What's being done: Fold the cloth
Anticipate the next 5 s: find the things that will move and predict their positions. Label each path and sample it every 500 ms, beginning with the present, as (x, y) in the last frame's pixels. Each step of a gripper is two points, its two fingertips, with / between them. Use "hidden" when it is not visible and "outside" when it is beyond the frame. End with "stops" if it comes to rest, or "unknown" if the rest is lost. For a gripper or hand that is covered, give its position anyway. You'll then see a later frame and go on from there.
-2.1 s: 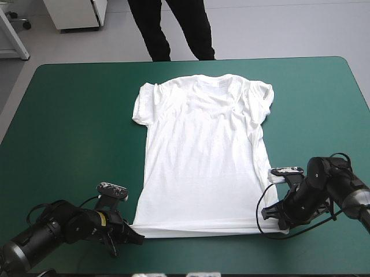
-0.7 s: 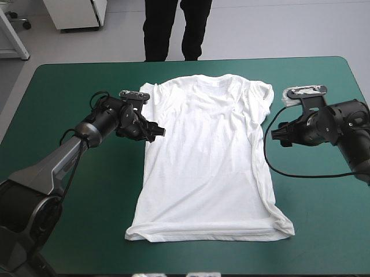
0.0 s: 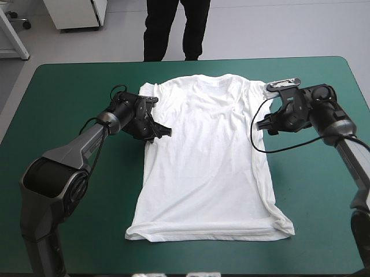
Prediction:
white T-shirt: (206, 162) (206, 162) (206, 162) (203, 157) (200, 141) (197, 123) (194, 127) (194, 107) (201, 81) (201, 100) (200, 133)
left gripper: (152, 143)/(146, 127) (151, 142)/(148, 135) (151, 141)/(149, 138) (138, 115)/(136, 112) (119, 101)/(118, 98) (99, 93)/(99, 88) (89, 77)/(89, 71) (113, 52)/(113, 47) (128, 52)/(128, 48) (131, 104)/(130, 101) (130, 168)/(129, 166)
right gripper: (271, 134)/(267, 116) (255, 139)/(253, 122) (250, 139)/(249, 133) (257, 115)/(256, 112) (268, 100)/(268, 96) (281, 89)/(281, 83) (285, 75)/(285, 69) (272, 55)/(273, 51) (272, 56)/(272, 52) (269, 103)/(269, 99) (264, 160)/(264, 157)

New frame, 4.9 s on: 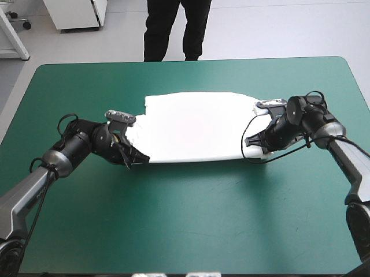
white T-shirt: (200, 128) (198, 152) (198, 158) (198, 162) stops
left gripper: (131, 160)/(131, 158) (126, 194)/(126, 191) (122, 190)/(126, 177) (121, 183)/(125, 165) (123, 173)/(123, 156) (125, 163)/(120, 148) (121, 161)/(120, 158) (143, 154)/(142, 151) (159, 159)/(158, 156) (169, 157)/(171, 145) (167, 149)/(172, 131)
right gripper: (265, 153)/(265, 150) (261, 189)/(261, 185) (268, 178)/(264, 164) (274, 167)/(268, 147) (279, 158)/(274, 137) (285, 149)/(279, 128) (285, 150)/(279, 128) (285, 150)/(279, 128) (285, 150)/(279, 128) (283, 147)/(278, 126) (281, 147)/(277, 131)

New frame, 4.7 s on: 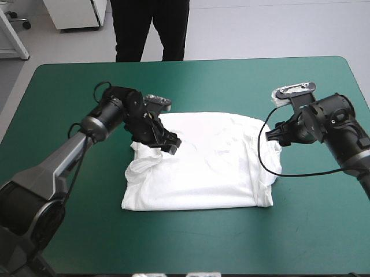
left gripper: (172, 154)/(175, 137) (165, 146)/(170, 128) (157, 138)/(165, 118) (151, 134)/(161, 112) (149, 133)/(160, 112) (147, 147)/(155, 127) (143, 173)/(147, 153) (140, 198)/(138, 180) (138, 210)/(134, 195) (134, 208)/(131, 201) (133, 208)/(132, 205)
right gripper: (282, 145)/(277, 125) (280, 148)/(276, 135) (278, 151)/(276, 145) (272, 151)/(271, 147) (248, 152)/(248, 147) (249, 158)/(247, 149) (269, 168)/(266, 152) (289, 177)/(284, 156) (291, 191)/(286, 166) (278, 202)/(273, 180) (267, 201)/(264, 185)

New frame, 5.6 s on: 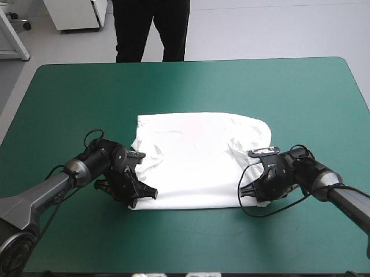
white T-shirt: (199, 162) (203, 161) (206, 160) (208, 145) (213, 135) stops
left gripper: (133, 208)/(132, 205) (135, 197)/(134, 194) (137, 186)/(137, 184) (141, 154)/(140, 152) (154, 124)/(154, 121) (159, 125)/(162, 120) (149, 122)/(157, 109) (158, 116)/(166, 101) (194, 122)/(197, 115) (205, 130)/(207, 126) (210, 140)/(211, 138)
right gripper: (259, 201)/(258, 198) (263, 199)/(262, 196) (267, 197)/(266, 194) (273, 166)/(273, 163) (267, 122)/(267, 119) (255, 123)/(255, 116) (276, 119)/(276, 101) (315, 108)/(320, 88) (303, 112)/(311, 95) (289, 120)/(297, 107) (278, 129)/(287, 119)

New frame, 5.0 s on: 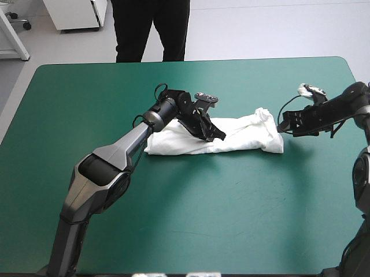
white T-shirt: (213, 135) (213, 135) (213, 135) (214, 123) (203, 127) (193, 131) (185, 134) (185, 134) (185, 134) (182, 135) (212, 138)
left gripper: (210, 141)/(212, 138) (210, 141)/(212, 138) (210, 141)/(212, 139) (210, 141)/(211, 139) (171, 100)/(172, 97) (136, 69)/(136, 66) (117, 67)/(117, 63) (104, 64)/(104, 59) (95, 63)/(95, 57) (95, 63)/(95, 57) (90, 62)/(91, 56)
right gripper: (277, 129)/(286, 120) (270, 132)/(276, 122) (269, 130)/(271, 127) (270, 103)/(271, 100) (239, 105)/(239, 102) (202, 110)/(202, 107) (185, 112)/(188, 105) (225, 109)/(232, 98) (218, 127)/(227, 124) (208, 137)/(215, 137) (239, 144)/(242, 143)

